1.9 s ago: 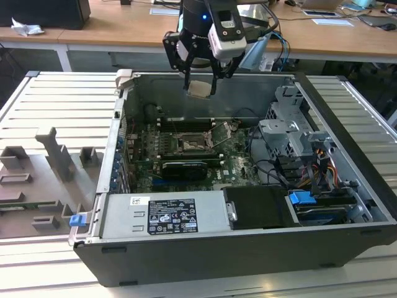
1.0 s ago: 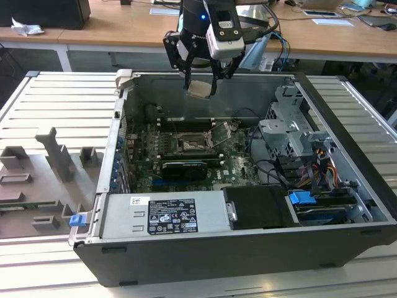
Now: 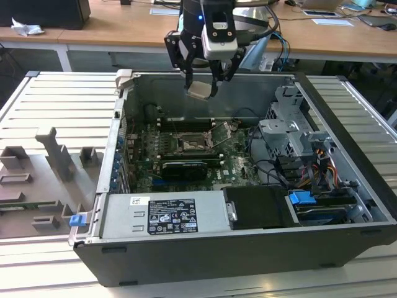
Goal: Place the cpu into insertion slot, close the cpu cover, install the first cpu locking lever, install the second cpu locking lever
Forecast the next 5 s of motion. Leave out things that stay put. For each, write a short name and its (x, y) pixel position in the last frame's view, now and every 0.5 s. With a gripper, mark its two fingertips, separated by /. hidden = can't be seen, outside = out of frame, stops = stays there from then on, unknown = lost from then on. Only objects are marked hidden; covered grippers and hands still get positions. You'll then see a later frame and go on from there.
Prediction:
silver square CPU: (200, 91) (200, 92) (200, 93) (199, 97) (199, 101) (199, 103) (199, 107) (199, 109) (199, 112) (199, 115) (198, 118)
gripper: (212, 97)/(191, 91) (212, 98)/(192, 91) (212, 101)/(192, 93) (212, 105)/(192, 97) (211, 109)/(191, 101) (211, 111)/(193, 102) (210, 115)/(194, 104) (210, 118)/(196, 107) (209, 122)/(197, 109) (209, 125)/(199, 112) (208, 129)/(200, 115)

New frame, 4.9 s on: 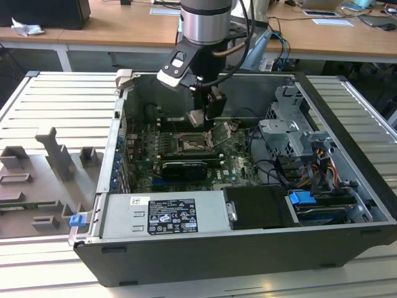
silver square CPU: (198, 118) (198, 119) (198, 120) (198, 120) (198, 121) (198, 122) (198, 122) (198, 123) (198, 124) (198, 124) (197, 127)
gripper: (208, 128)/(200, 114) (207, 130)/(200, 116) (207, 130)/(200, 116) (207, 131)/(200, 117) (207, 131)/(200, 117) (207, 132)/(200, 118) (207, 132)/(200, 118) (207, 133)/(200, 119) (207, 134)/(200, 120) (207, 134)/(200, 120) (207, 137)/(200, 124)

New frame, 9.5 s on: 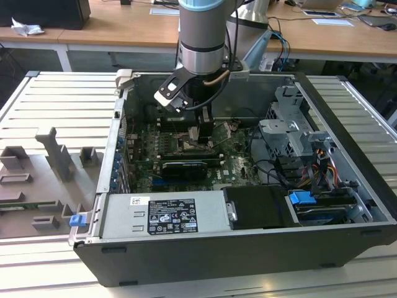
silver square CPU: (197, 134) (196, 135) (194, 135) (193, 136) (193, 137) (193, 139) stops
gripper: (203, 145)/(200, 131) (201, 145)/(199, 132) (199, 146)/(197, 132) (197, 145)/(195, 132) (196, 147)/(194, 134) (196, 149)/(194, 136) (196, 151)/(194, 138) stops

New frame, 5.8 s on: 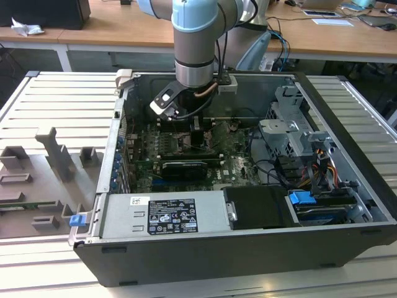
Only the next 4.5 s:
gripper: (196, 152)/(194, 138) (196, 148)/(194, 136) (195, 143)/(195, 140) (195, 140)/(195, 140) (195, 140)/(195, 140) (195, 137)/(195, 137) (195, 135)/(195, 135) (196, 133)/(196, 132) (198, 132)/(198, 132) (199, 126)/(199, 126)

